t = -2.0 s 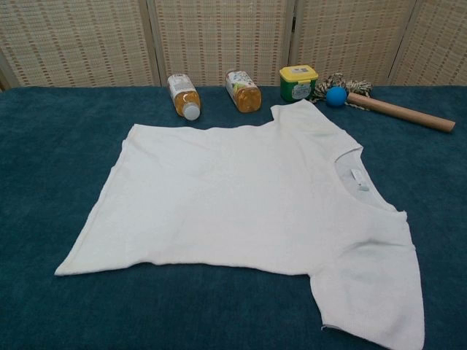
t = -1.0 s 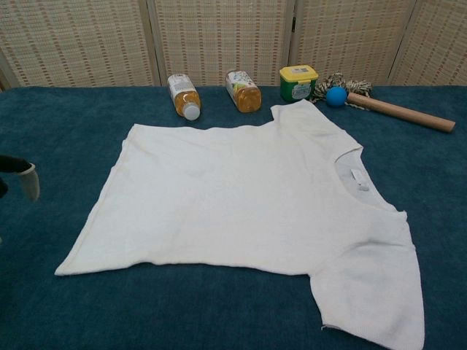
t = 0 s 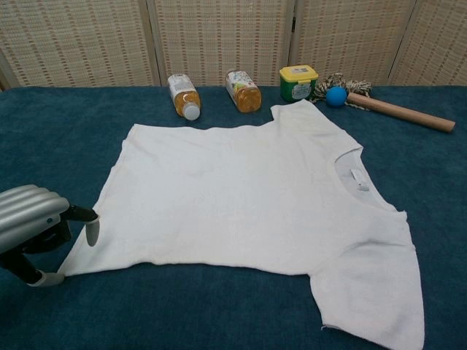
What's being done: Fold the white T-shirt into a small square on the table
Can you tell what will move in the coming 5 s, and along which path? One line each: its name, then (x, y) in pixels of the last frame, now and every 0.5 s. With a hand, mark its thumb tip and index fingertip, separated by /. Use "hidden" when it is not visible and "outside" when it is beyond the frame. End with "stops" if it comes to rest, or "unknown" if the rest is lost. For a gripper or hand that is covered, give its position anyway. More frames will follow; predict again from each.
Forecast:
left robot hand: (63, 277)/(92, 245) (71, 275)/(97, 248) (86, 262)/(108, 238) (97, 245)/(106, 241) (89, 236)/(93, 237) (86, 243)/(90, 244) (89, 244)/(93, 245) (91, 241)/(95, 243) (91, 240)/(95, 242) (88, 239)/(92, 241) (87, 236)/(91, 237)
right robot hand: outside outside outside outside outside (466, 233)/(459, 163) (439, 292)/(410, 260) (429, 282)/(406, 255) (415, 279)/(394, 255) (400, 268)/(382, 252) (393, 257)/(384, 252)

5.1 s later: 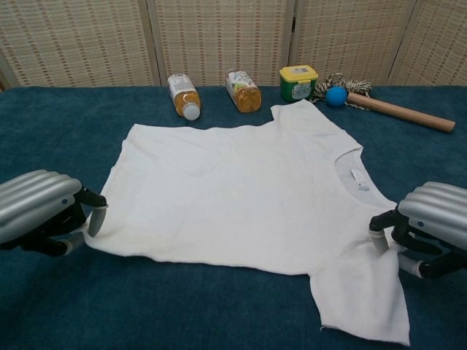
white T-shirt: (254, 209) (254, 207) (255, 217) (252, 238) (246, 263) (241, 273) (239, 266) (238, 258) (234, 251) (231, 248) (229, 246)
left robot hand: (87, 235)/(91, 236) (48, 225)/(52, 225) outside outside outside outside outside (16, 215)/(20, 214) (58, 198)/(63, 198) (73, 191)/(78, 191) (78, 188)/(89, 184)
right robot hand: (391, 255)/(384, 252) (412, 253)/(403, 249) (464, 259)/(454, 254) outside outside outside outside (466, 257)/(466, 252) (422, 232)/(412, 228) (398, 224)/(388, 221) (385, 215)/(374, 213)

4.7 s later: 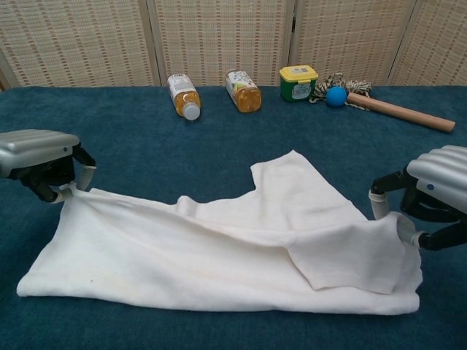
white T-shirt: (230, 247) (229, 245) (228, 243) (227, 241) stops
left robot hand: (75, 190)/(80, 190) (79, 187)/(95, 180) (72, 180)/(103, 141) (60, 169)/(93, 119) (51, 166)/(84, 114) (47, 166)/(79, 113) (42, 161)/(73, 107) (38, 159)/(69, 104) (34, 162)/(66, 107) (30, 166)/(61, 110) (25, 164)/(57, 108)
right robot hand: (393, 222)/(382, 220) (380, 211)/(368, 208) (369, 195)/(358, 193) (356, 182)/(347, 180) (347, 184)/(339, 182) (346, 188)/(329, 159) (350, 179)/(330, 140) (362, 200)/(342, 167) (370, 245)/(351, 222) (357, 233)/(350, 223) (340, 194)/(340, 189)

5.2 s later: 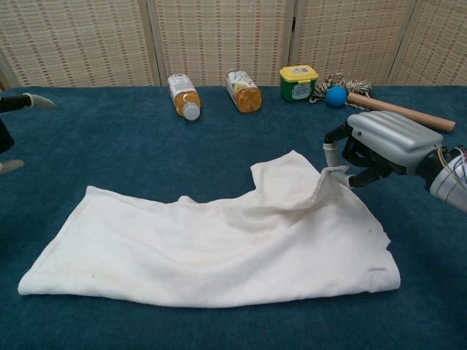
left robot hand: (23, 163)/(55, 106) (13, 166)/(45, 109) (9, 169)/(42, 111) (6, 169)/(39, 112) (4, 168)/(36, 111) (4, 167)/(37, 110) (6, 172)/(40, 114) (5, 174)/(39, 117) (8, 173)/(42, 116) stops
right robot hand: (332, 173)/(333, 167) (314, 165)/(316, 159) (303, 155)/(304, 150) (297, 151)/(298, 146) (295, 153)/(286, 130) (297, 154)/(283, 114) (306, 167)/(293, 141) (304, 167)/(298, 152) (302, 162)/(301, 153) (312, 166)/(310, 157) (329, 179)/(326, 171)

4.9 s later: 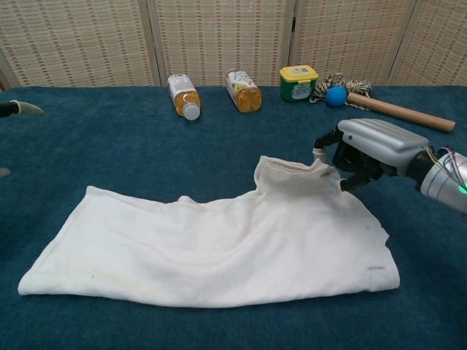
white T-shirt: (225, 240) (218, 246) stops
left robot hand: (9, 171)/(44, 114) (14, 174)/(49, 117) (14, 176)/(50, 120) (15, 175)/(58, 126) (20, 186)/(66, 151) (48, 214)/(89, 195) (44, 227)/(84, 210) (47, 237)/(88, 221) (60, 239)/(98, 224) (64, 236)/(100, 225) (69, 230)/(85, 230)
right robot hand: (323, 173)/(321, 164) (351, 203)/(348, 199) (362, 231)/(354, 217) (396, 171)/(369, 106) (440, 122)/(405, 21) (464, 131)/(432, 21) (466, 135)/(438, 23) (466, 135)/(446, 21) (466, 131)/(458, 15) outside outside

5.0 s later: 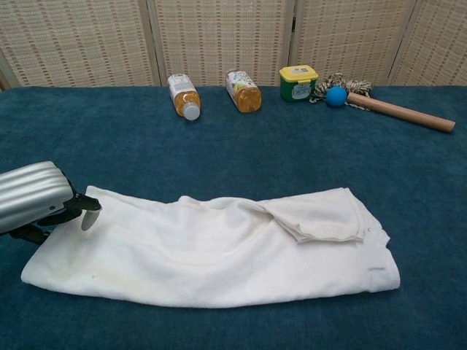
white T-shirt: (217, 247) (215, 247) (198, 245) (161, 244) (161, 244) (190, 243) (214, 245) (228, 246) (235, 245) stops
left robot hand: (69, 230)/(85, 230) (64, 229)/(74, 229) (38, 224)/(45, 223) (2, 212)/(3, 211) (14, 203)/(19, 201) (107, 189)/(114, 187) (193, 200)/(200, 198) (252, 216)/(258, 215) (276, 224)/(280, 223) (284, 227)/(289, 227) (293, 228)/(304, 221)

